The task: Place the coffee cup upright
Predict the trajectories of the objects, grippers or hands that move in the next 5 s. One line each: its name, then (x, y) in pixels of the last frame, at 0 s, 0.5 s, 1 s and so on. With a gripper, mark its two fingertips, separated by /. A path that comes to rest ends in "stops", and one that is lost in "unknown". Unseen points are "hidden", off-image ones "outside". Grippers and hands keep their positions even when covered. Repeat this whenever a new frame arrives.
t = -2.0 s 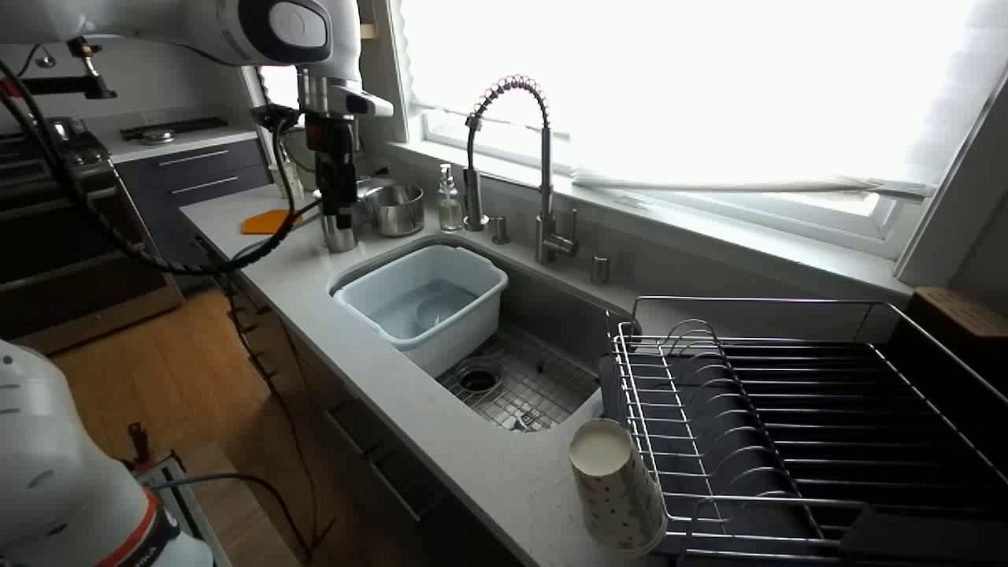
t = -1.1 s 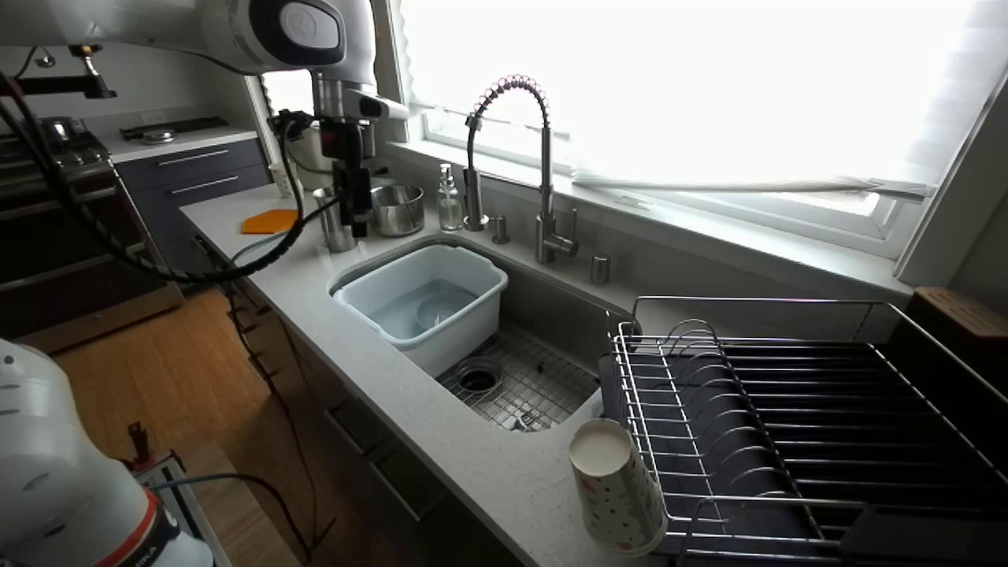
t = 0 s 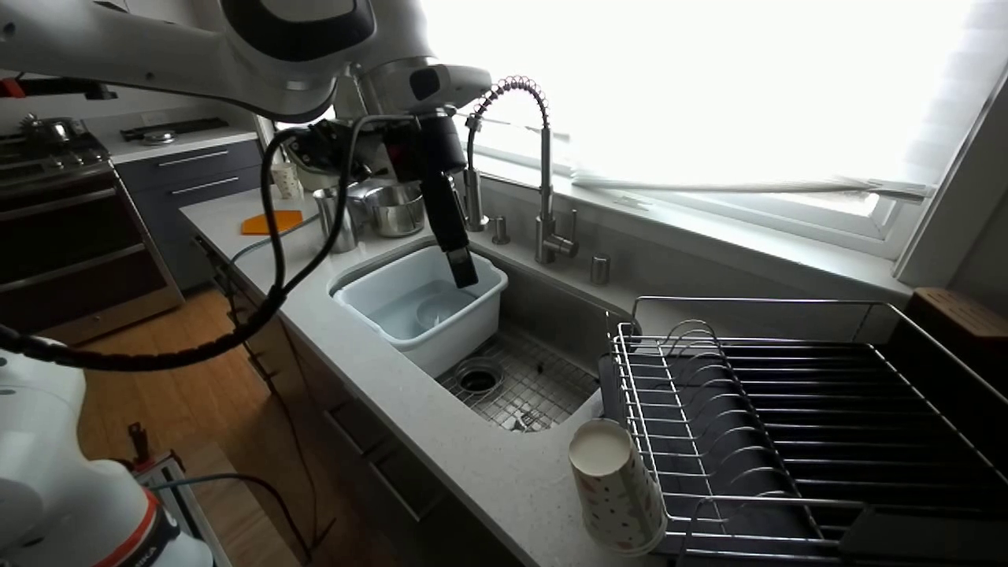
gripper: (471, 285)/(469, 276) (481, 321)/(482, 305) (513, 430)/(515, 383) (565, 447)/(552, 387) (569, 447)/(556, 387) (580, 456)/(563, 393) (599, 482)/(579, 407) (610, 494)/(593, 413) (626, 507)/(608, 423) (612, 506)/(602, 419) (612, 512)/(604, 432)

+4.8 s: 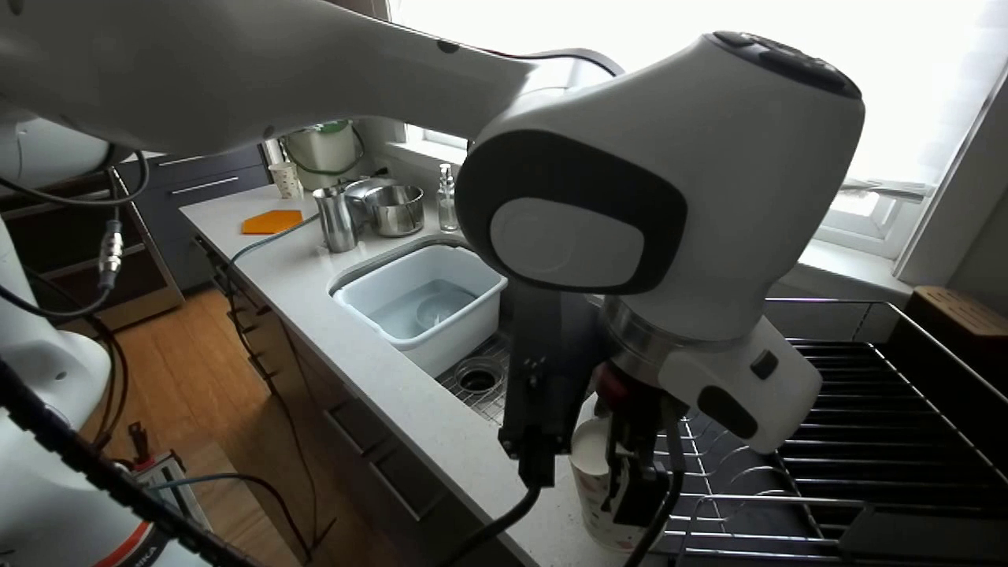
patterned paper coffee cup: (616, 487) (619, 488) (616, 480) (654, 457) (693, 433) (713, 469) (733, 504) (625, 491) (566, 482) (551, 478) (558, 475)
gripper: (611, 510)/(602, 422) (611, 504)/(605, 441) (614, 494)/(606, 432) (632, 444)/(618, 384) (700, 429)/(671, 369) (850, 490)/(798, 409) (748, 525)/(739, 443) (592, 475)/(619, 422) (528, 471)/(560, 431) (525, 470)/(557, 431) (533, 465)/(559, 428)

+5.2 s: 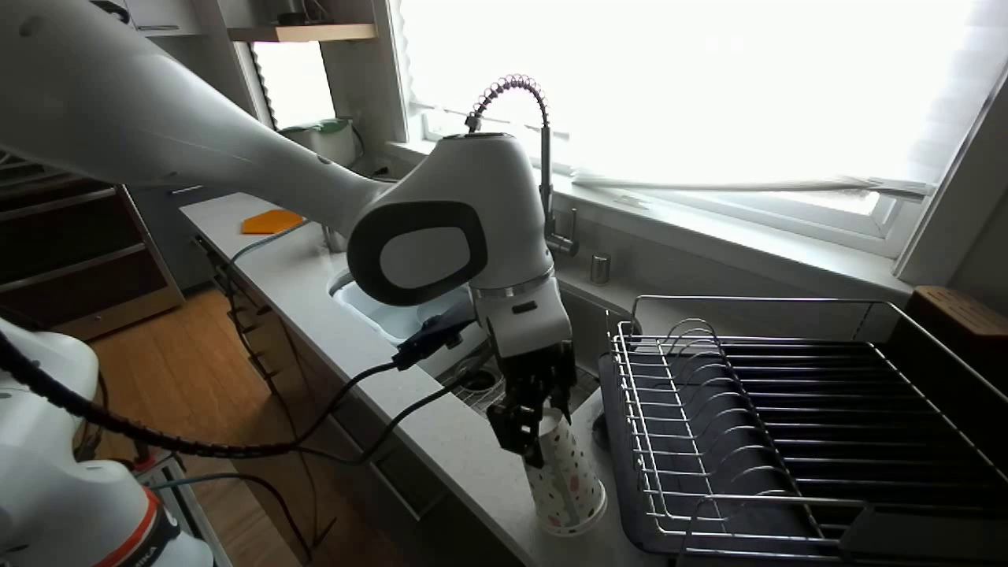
patterned paper coffee cup: (562, 474) (574, 487) (581, 513) (581, 513) (581, 513) (581, 513) (581, 513) (581, 513) (583, 510) (584, 507) (579, 495)
gripper: (537, 465)/(561, 429) (543, 472)/(571, 427) (547, 473)/(577, 422) (555, 458)/(586, 406) (548, 460)/(581, 405) (551, 497)/(583, 432) (560, 521)/(585, 449) (577, 519)/(595, 446) (583, 524)/(600, 452) (588, 516)/(602, 457) (596, 500)/(611, 455)

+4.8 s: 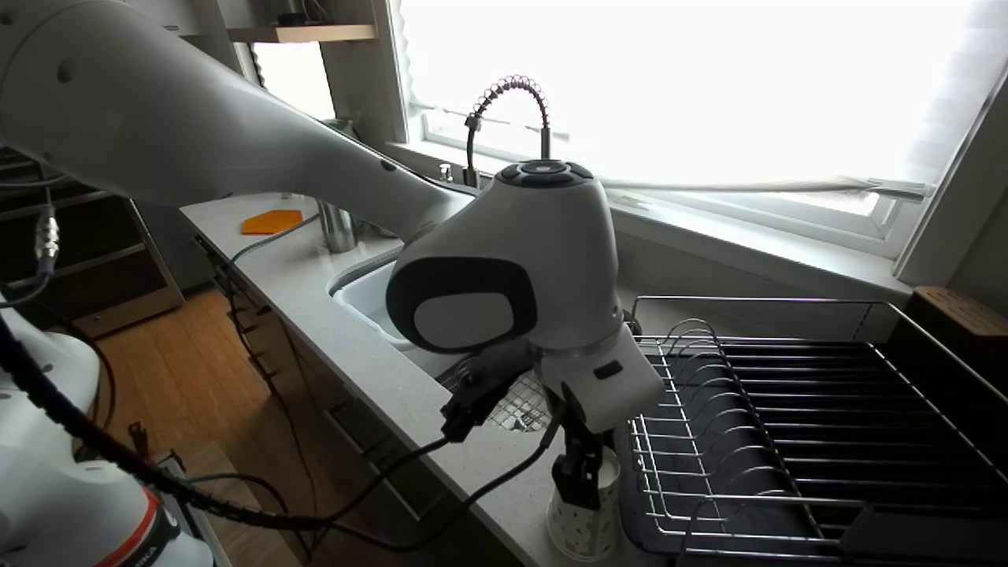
patterned paper coffee cup: (584, 504) (572, 481) (556, 458) (522, 435) (506, 432) (507, 448) (521, 463) (525, 477) (527, 482) stops
gripper: (591, 505)/(604, 457) (598, 479)/(617, 440) (563, 455)/(587, 421) (519, 437)/(548, 404) (508, 452)/(539, 416) (516, 487)/(547, 448) (551, 515)/(581, 473) (557, 536)/(586, 492) (561, 541)/(601, 480) (560, 539)/(602, 480) (555, 513)/(593, 456)

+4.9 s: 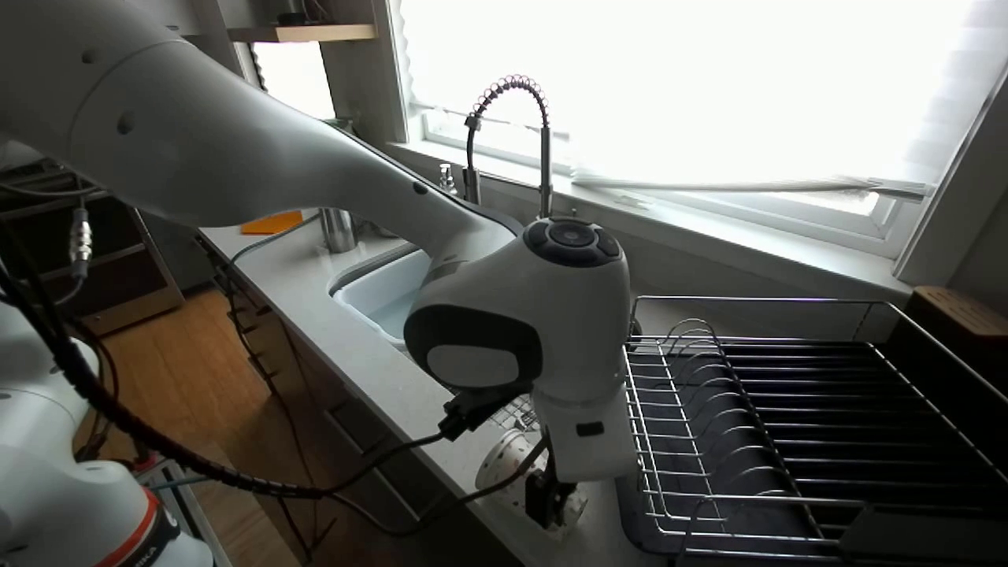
gripper: (556, 519)/(595, 462) (524, 450)/(553, 399) (500, 435)/(509, 385) (502, 431)/(509, 381) (494, 439)/(490, 389) (498, 449)/(481, 401) (495, 466)/(474, 418) (499, 474)/(474, 429) (511, 474)/(478, 437) (521, 487)/(486, 454) (521, 489)/(505, 475)

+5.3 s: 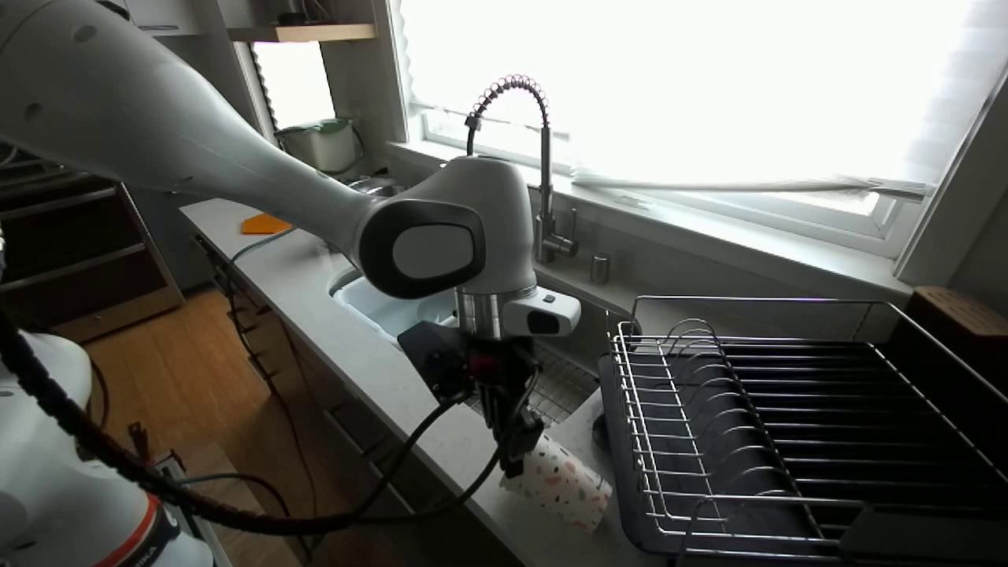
patterned paper coffee cup: (556, 479) (523, 427) (512, 437) (503, 451) (506, 458) (509, 464) stops
gripper: (516, 477)/(510, 470) (497, 440)/(496, 437) (467, 434)/(467, 431) (461, 465)/(462, 462) (489, 453)/(490, 451) (486, 438)/(488, 436) (473, 454)/(476, 452) (470, 473)/(506, 443) (469, 451)/(525, 396) (472, 398)/(518, 346) (530, 332)/(550, 292)

